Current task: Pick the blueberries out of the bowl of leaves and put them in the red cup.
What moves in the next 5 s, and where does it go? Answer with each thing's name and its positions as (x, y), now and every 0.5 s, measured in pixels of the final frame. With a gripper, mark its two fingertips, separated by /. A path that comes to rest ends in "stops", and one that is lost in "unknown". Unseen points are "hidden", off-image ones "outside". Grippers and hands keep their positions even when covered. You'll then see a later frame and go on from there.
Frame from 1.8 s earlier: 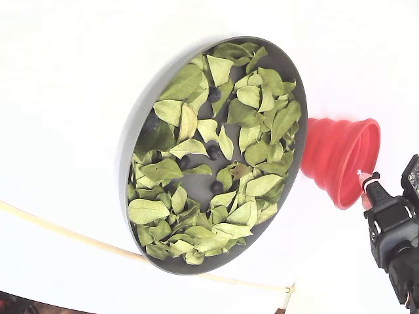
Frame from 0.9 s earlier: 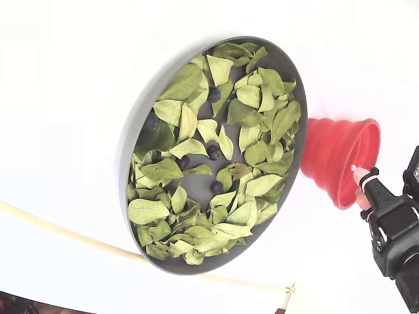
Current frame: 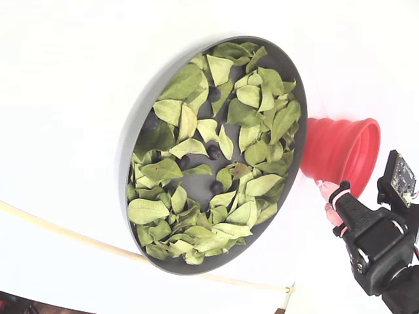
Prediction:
gripper: (327, 197)/(325, 189) (321, 210)/(319, 202) (302, 224)/(299, 217) (286, 235)/(282, 229) (278, 233)/(274, 227) (258, 229)/(254, 223) (250, 221)/(246, 215) (244, 215)/(238, 209) (240, 205)/(234, 197) (232, 199)/(226, 192) (230, 194)/(224, 186)

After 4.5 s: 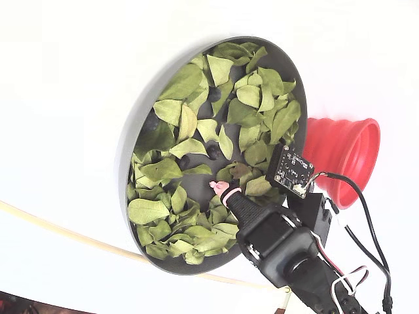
gripper: (232, 199)/(226, 192) (230, 194)/(224, 186) (226, 193)/(220, 185) (225, 190)/(220, 183) (226, 187)/(222, 180) (222, 193)/(218, 187) (222, 192)/(219, 188) (216, 198)/(214, 195) (216, 199)/(215, 197) (220, 200)/(219, 198) (232, 196)/(231, 195)

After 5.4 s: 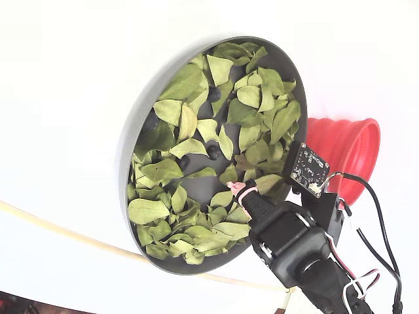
gripper: (243, 195)/(242, 194) (265, 192)/(264, 190) (280, 194)/(279, 193) (304, 191)/(303, 190) (320, 190)/(319, 188) (349, 186)/(348, 185) (372, 188)/(372, 186) (374, 188)/(373, 186) (377, 189)/(377, 187) (376, 188)/(373, 180) (372, 187)/(369, 179)

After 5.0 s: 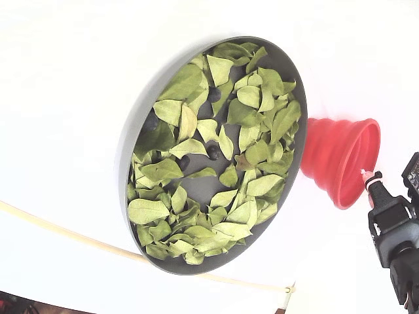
gripper: (372, 187)/(369, 179) (369, 184)/(367, 176) (349, 178)/(346, 169) (344, 173)/(341, 165) (326, 175)/(322, 166) (312, 178)/(309, 170) (299, 185)/(294, 178) (277, 195)/(272, 188) (276, 188)/(271, 181) (260, 187)/(254, 180) (249, 183)/(243, 176)

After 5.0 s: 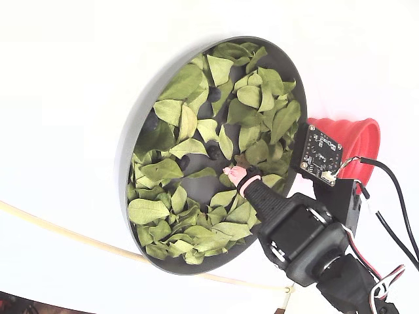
gripper: (249, 183)/(243, 176) (235, 179)/(228, 173) (236, 163)/(230, 156) (232, 161)/(226, 154) (227, 161)/(221, 154) (222, 159)/(216, 152) (222, 158)/(217, 151) (223, 157)/(220, 153) (218, 163)/(215, 161) (220, 163)/(219, 161) (229, 160)/(228, 158)

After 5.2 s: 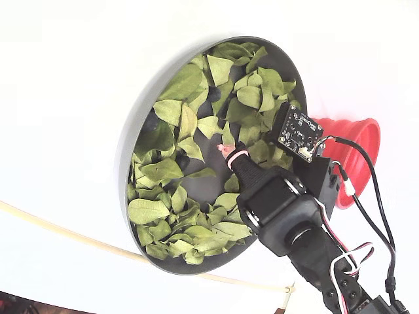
gripper: (237, 158)/(236, 156) (255, 162)/(253, 161) (264, 173)/(262, 171) (290, 177)/(288, 175) (313, 183)/(312, 182) (328, 187)/(328, 185) (359, 183)/(358, 181) (371, 186)/(370, 185) (366, 184)/(366, 182) (366, 179)/(363, 171) (370, 170)/(367, 160)

